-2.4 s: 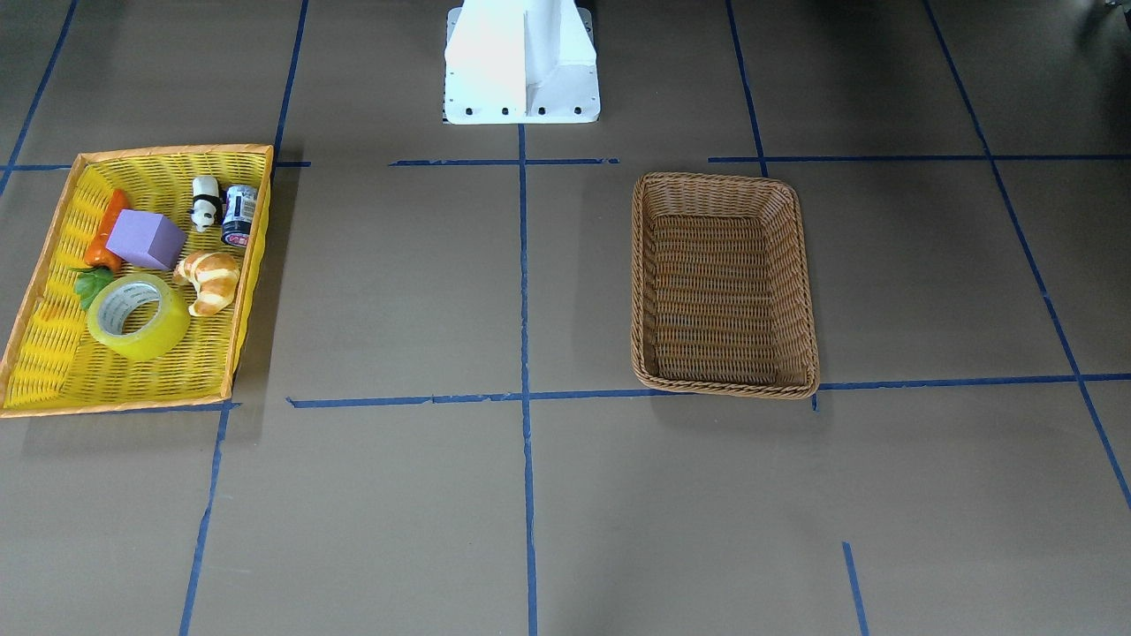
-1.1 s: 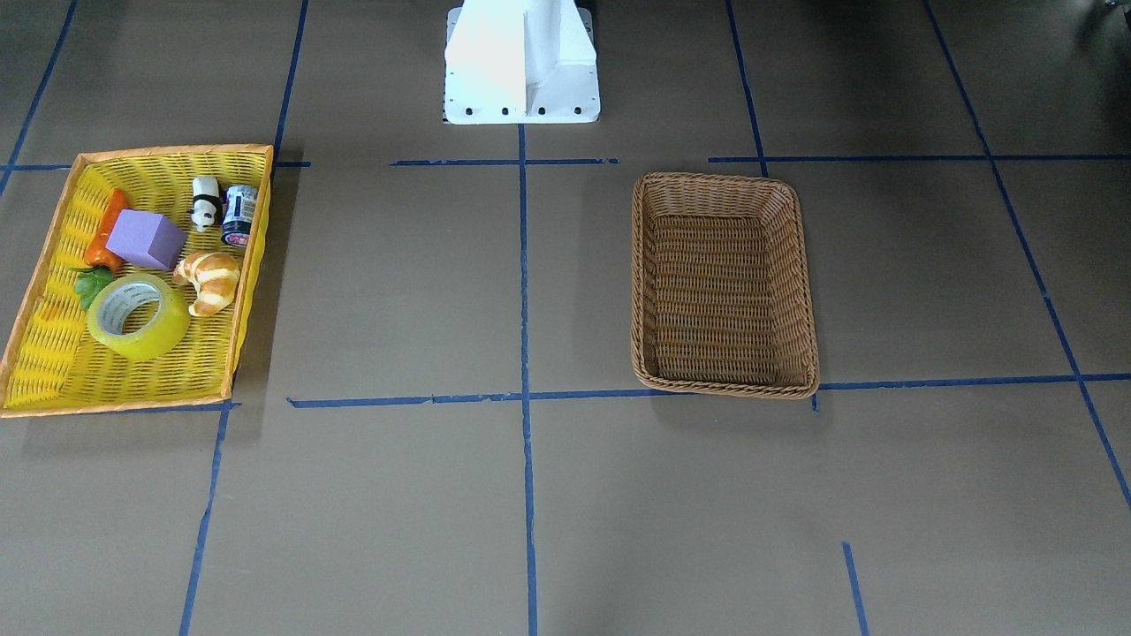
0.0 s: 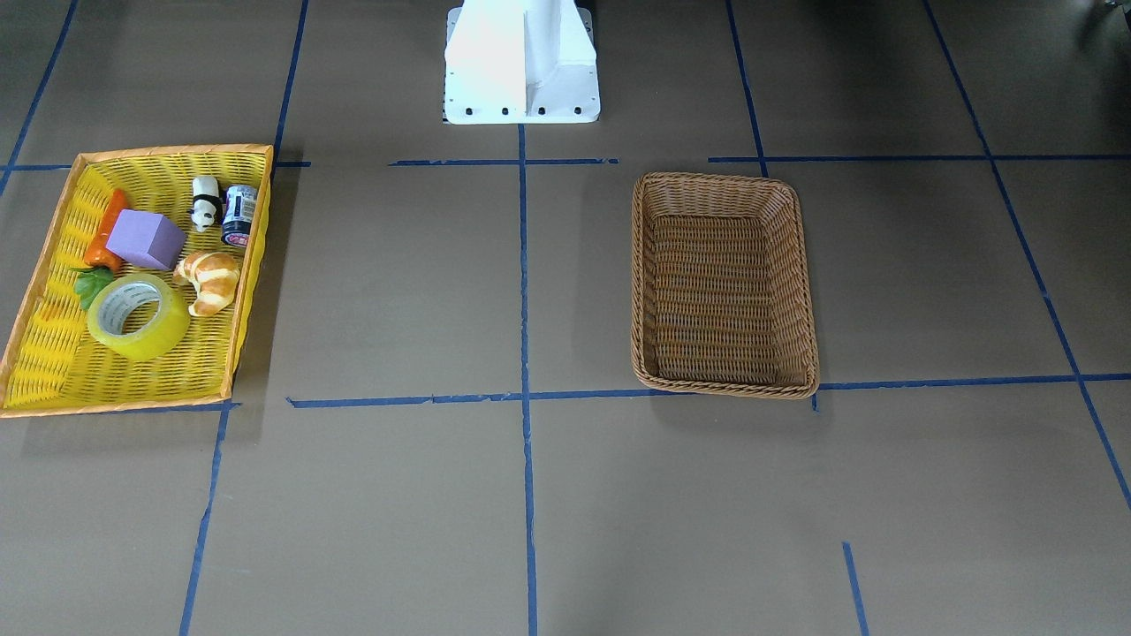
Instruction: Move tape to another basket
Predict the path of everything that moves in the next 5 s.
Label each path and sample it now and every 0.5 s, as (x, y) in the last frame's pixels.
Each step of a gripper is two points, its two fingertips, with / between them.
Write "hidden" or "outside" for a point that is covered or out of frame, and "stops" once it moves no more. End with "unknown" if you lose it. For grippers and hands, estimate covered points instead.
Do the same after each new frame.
yellow tape roll: (138, 316) (138, 316) (138, 316) (138, 316) (138, 316) (138, 316) (139, 317) (141, 317) (142, 318) (169, 312) (215, 302)
robot's right gripper: outside outside outside (79, 298)/(1, 309) (112, 318)/(40, 328) (131, 318)/(62, 328) (136, 317)/(69, 327) (142, 317)/(76, 326) (133, 324)/(95, 329) (115, 329)/(101, 330) (88, 332)/(74, 334)

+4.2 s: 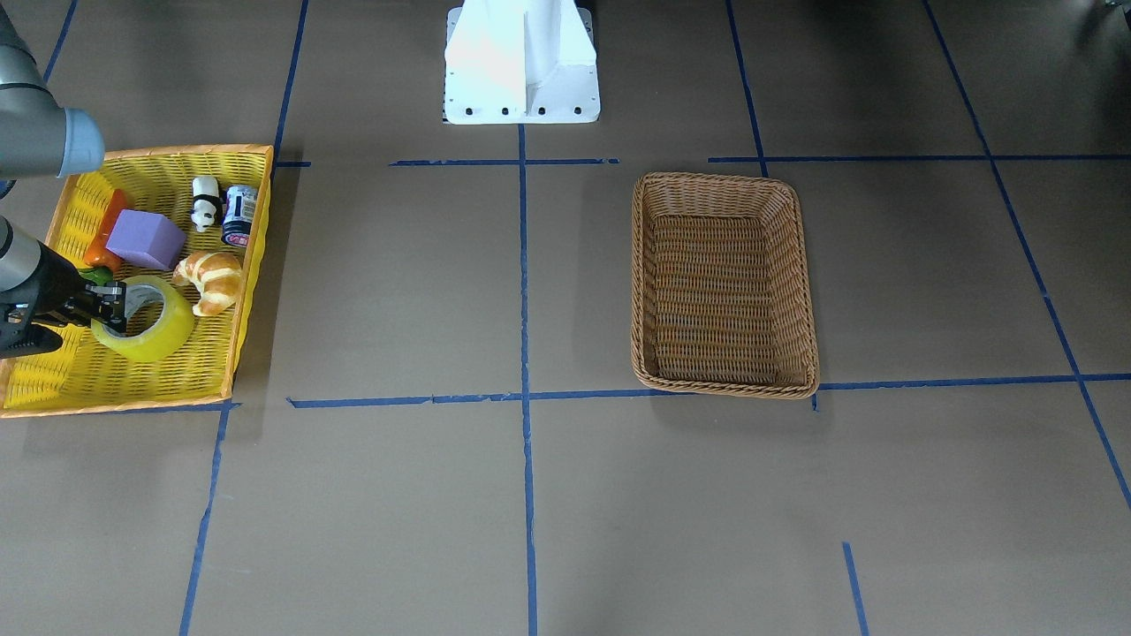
yellow tape roll: (143, 318) (190, 308) (237, 297) (283, 287) (326, 247) (367, 204) (409, 161) (435, 98) (457, 36) (481, 24) (506, 12)
robot's left gripper: outside outside outside outside/(1112, 215) (1054, 239)/(1007, 228) (953, 233)/(916, 211) (842, 188)/(829, 152) (734, 103)/(744, 59) (637, 33)/outside (590, 3)/outside outside
robot's right gripper: (123, 326)/(109, 328) (96, 331)/(81, 333) (121, 333)/(107, 334) (260, 297)/(249, 298) (345, 267)/(336, 268) (387, 239)/(380, 242) (415, 188)/(409, 194) (433, 113)/(431, 121) (469, 49)/(467, 59) (499, 16)/(497, 26) (517, 7)/(515, 17)

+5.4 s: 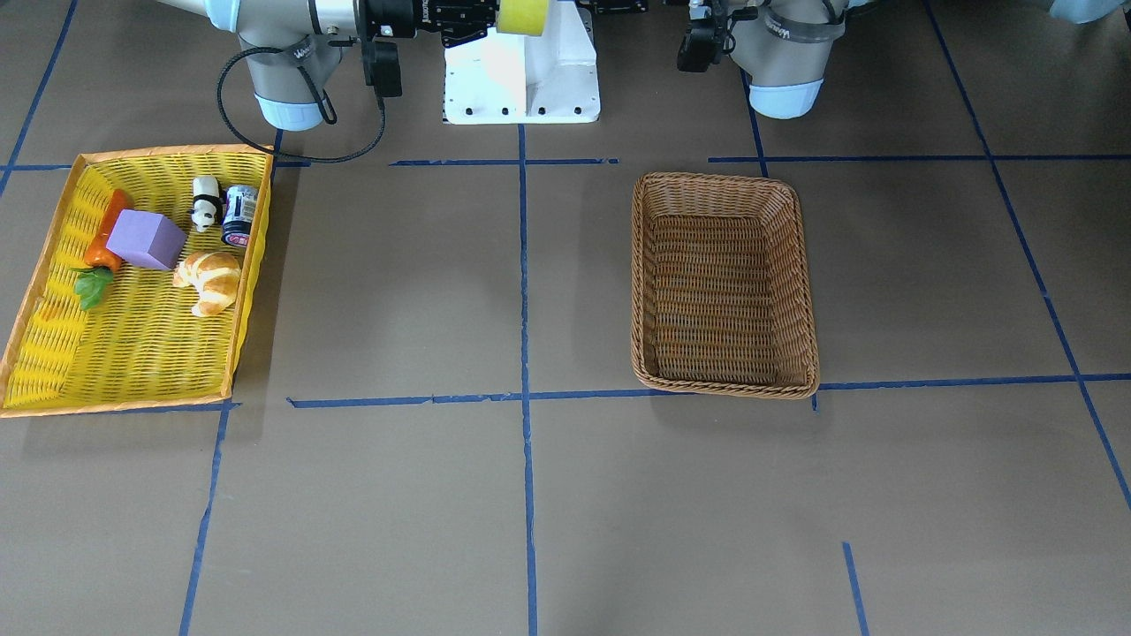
yellow tape roll: (523, 4) (531, 4) (540, 5) (551, 7) (565, 12) (579, 17) (602, 44) (640, 110) (677, 177) (707, 232) (713, 255)
robot's left gripper: outside outside outside outside outside outside (599, 31)/(597, 21) (640, 119)/(633, 112) (657, 175)/(647, 169) (680, 230)/(668, 226) (706, 253)/(694, 250)
robot's right gripper: (528, 4)/(526, 14) (534, 10)/(532, 20) (548, 10)/(545, 20) (548, 10)/(546, 19) outside/(542, 28) outside/(533, 36) (528, 11)/(519, 61) (471, 120)/(440, 165) (398, 217)/(348, 251) (277, 297)/(209, 320) (163, 311)/(89, 331)

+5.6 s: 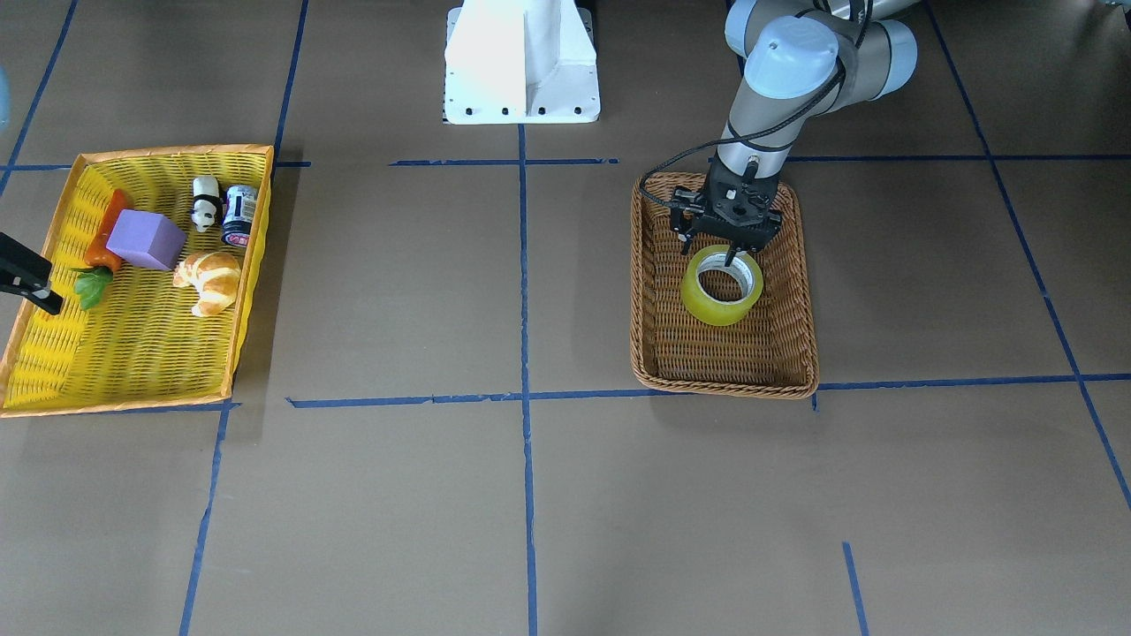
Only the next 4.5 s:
robot's left gripper: (724, 260)/(690, 251) (796, 245)/(730, 228) (915, 237)/(846, 220) (1087, 231)/(1017, 224) outside outside outside stops
robot's right gripper: (56, 308)/outside outside outside outside outside outside outside stops

